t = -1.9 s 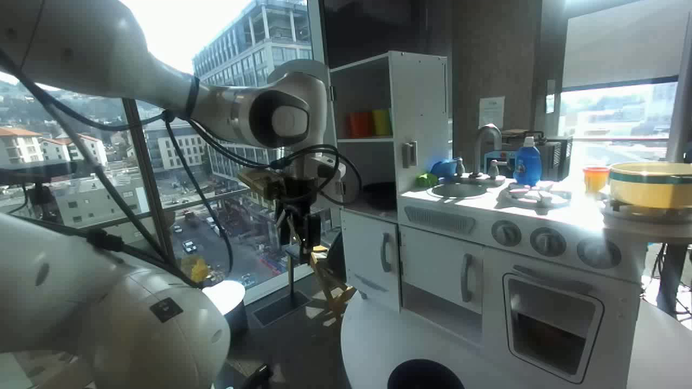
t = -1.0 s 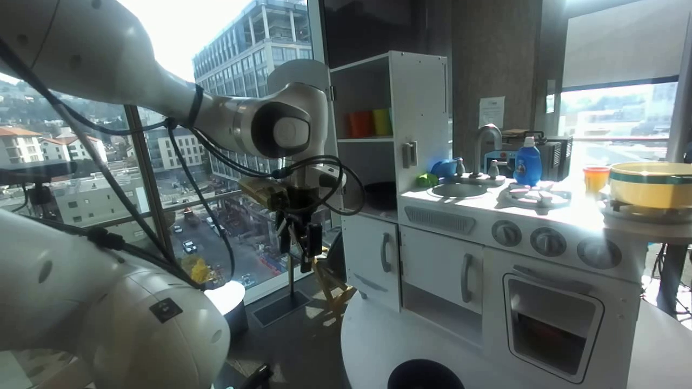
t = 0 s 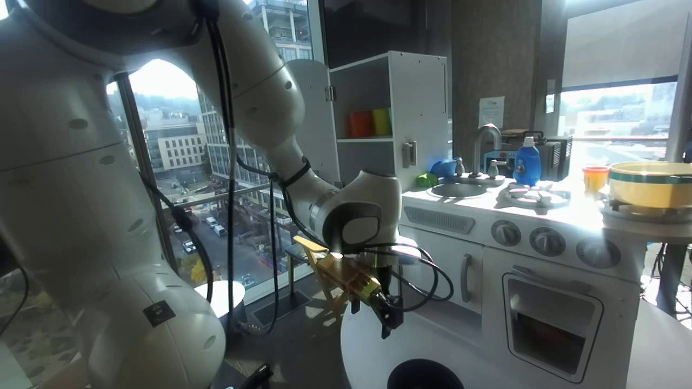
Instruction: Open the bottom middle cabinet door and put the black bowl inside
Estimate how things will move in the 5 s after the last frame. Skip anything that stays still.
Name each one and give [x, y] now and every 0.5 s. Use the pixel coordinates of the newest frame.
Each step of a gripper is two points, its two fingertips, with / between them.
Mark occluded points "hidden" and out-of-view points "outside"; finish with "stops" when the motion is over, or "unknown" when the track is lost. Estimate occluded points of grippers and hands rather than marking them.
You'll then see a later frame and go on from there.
gripper: [385, 335]/[356, 313] [435, 322]/[402, 306] [470, 311]/[435, 298] [484, 295]/[449, 284] [468, 280]/[435, 272] [460, 284]/[427, 275] [441, 298]/[404, 291] [449, 290]/[409, 290] [437, 279]/[409, 269] [449, 267]/[432, 249] [457, 264]/[450, 242]

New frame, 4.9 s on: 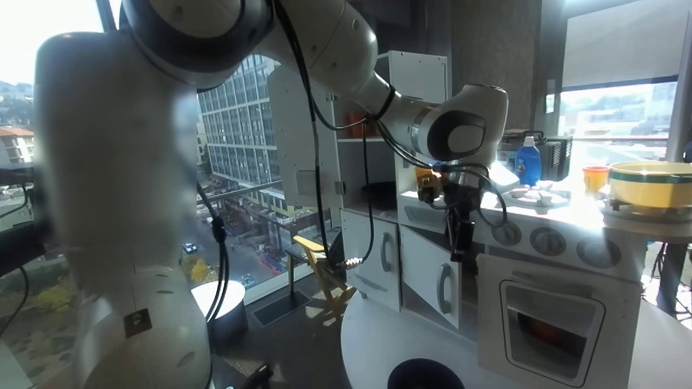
white cabinet door with grey handle: [430, 273] [428, 274] [426, 274] [427, 274] [429, 274] [432, 272] [411, 278] [380, 276] [375, 274] [372, 272] [369, 270]
gripper: [457, 262]/[450, 240] [460, 276]/[453, 252] [445, 270]/[433, 248] [438, 267]/[424, 246] [456, 274]/[446, 251] [457, 274]/[449, 251] [435, 283]/[422, 260] [400, 281]/[378, 259] [357, 272]/[333, 255] [359, 276]/[335, 257] [376, 308]/[353, 283]

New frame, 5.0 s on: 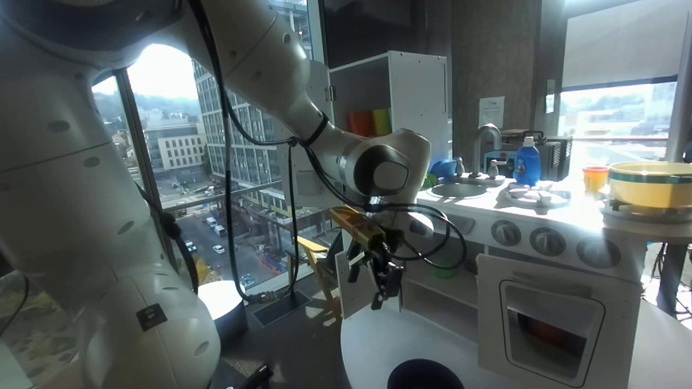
gripper: [376, 308]/[353, 283] [371, 355]/[347, 328] [371, 356]/[345, 328] [395, 361]/[363, 326] [411, 373]/[385, 331] [435, 364]/[403, 331] [463, 366]/[424, 344] [489, 386]/[446, 369] outside outside outside

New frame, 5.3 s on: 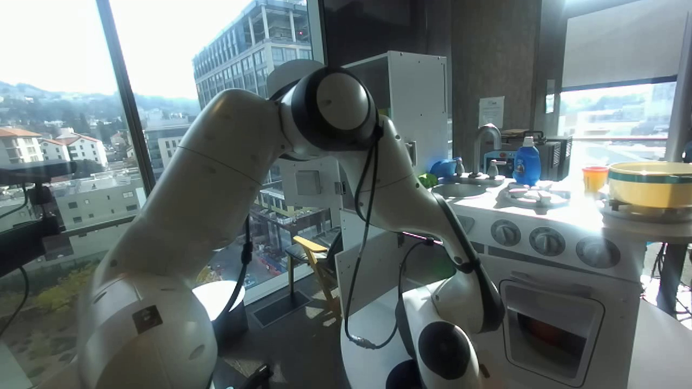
black bowl: [425, 381] [430, 381] hidden hidden hidden hidden hidden [439, 277] [434, 272] [436, 266] [437, 309]
gripper: outside outside outside outside [455, 382]/[454, 379] [461, 344]/[460, 341] [450, 324]/[449, 321] [440, 307]/[440, 304] [431, 295]/[431, 293] [441, 284]/[440, 278] [457, 304]/[453, 279]

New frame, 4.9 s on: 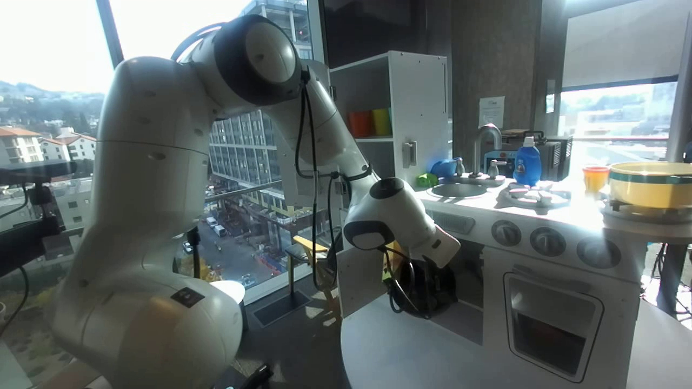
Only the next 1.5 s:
black bowl: [430, 287] [455, 369] [425, 381] [423, 382]
gripper: [453, 300]/[449, 280] [464, 314]/[459, 283] [464, 323]/[459, 292] [475, 330]/[467, 299]

